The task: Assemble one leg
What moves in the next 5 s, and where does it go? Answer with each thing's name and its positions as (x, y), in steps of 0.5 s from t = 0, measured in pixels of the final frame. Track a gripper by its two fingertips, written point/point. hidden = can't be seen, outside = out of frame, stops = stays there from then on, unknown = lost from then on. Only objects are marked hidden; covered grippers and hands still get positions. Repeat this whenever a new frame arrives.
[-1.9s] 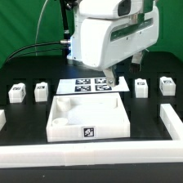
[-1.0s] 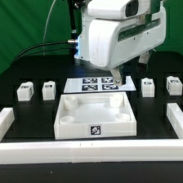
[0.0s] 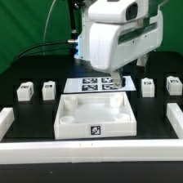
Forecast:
white square tabletop: (95, 114) (95, 114) (95, 114) (95, 114) (95, 114) (95, 114) (95, 114) (95, 112) (95, 112) (98, 113) (112, 118)
gripper: (121, 86)/(137, 75) (101, 85)/(112, 74) (100, 86)/(109, 75) (104, 92)/(102, 82) (99, 94)/(98, 83) (100, 102)/(97, 90) (100, 101)/(98, 91) (100, 97)/(100, 95) (100, 97)/(100, 96) (100, 97)/(100, 96) (113, 102)/(113, 100)

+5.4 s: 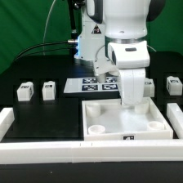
white square tabletop: (123, 122) (131, 124) (135, 125) stops
gripper: (125, 105)/(125, 104) (136, 106)/(135, 104) (139, 108)/(139, 106) (140, 112)/(138, 103) (141, 115)/(137, 100) (140, 95)/(137, 83) (135, 88)/(137, 78) (129, 87)/(145, 79) (145, 82)/(169, 78) (161, 82)/outside (157, 81)/(181, 78)

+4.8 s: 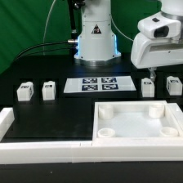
white table leg: (174, 86) (174, 86) (174, 86) (174, 86) (174, 86) (174, 86) (174, 86) (174, 86) (171, 82) (161, 68) (164, 71)
gripper: (158, 81)/(181, 78) (155, 80)/(178, 78) (162, 78)/outside (163, 81)/outside (165, 83)/outside (163, 86)/outside (162, 88)/outside (169, 88)/(180, 88) (167, 82)/(178, 82) (155, 68)/(167, 68) (161, 74)/(172, 74)

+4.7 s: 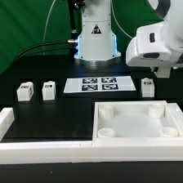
white table leg: (162, 68) (166, 72) (167, 66) (163, 65) (163, 69) (165, 72) (168, 75) (171, 80) (170, 84) (171, 93) (172, 103)
gripper: (157, 70)/(168, 70) (161, 73)/(173, 73) (159, 59)/(171, 57) (161, 60)/(174, 58) (155, 66)/(168, 64) (159, 67)/(172, 65) (163, 68)/(176, 65) (167, 75)/(181, 72) (160, 77)/(176, 75) (163, 82)/(178, 80) (167, 97)/(181, 94)

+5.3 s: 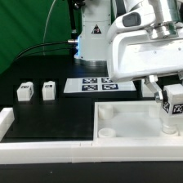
white table leg: (173, 108) (172, 110) (172, 113) stops
gripper: (167, 100)/(181, 98) (165, 105)/(180, 103) (165, 106)/(180, 103) (162, 107)/(181, 104) (153, 105)/outside (150, 97)/outside (150, 98)/outside (150, 96)/(181, 88) (154, 94)/outside (151, 98)/outside (151, 100)/outside

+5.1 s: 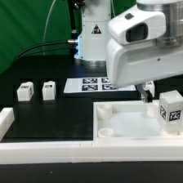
gripper: (153, 103)/outside (155, 112)/outside (164, 112)/(180, 108) (163, 111)/(180, 108) (161, 110)/(179, 112) (163, 108)/(175, 114) (170, 106)/(176, 115) (169, 102)/(181, 120) (161, 106)/outside (153, 112)/outside (152, 111)/outside

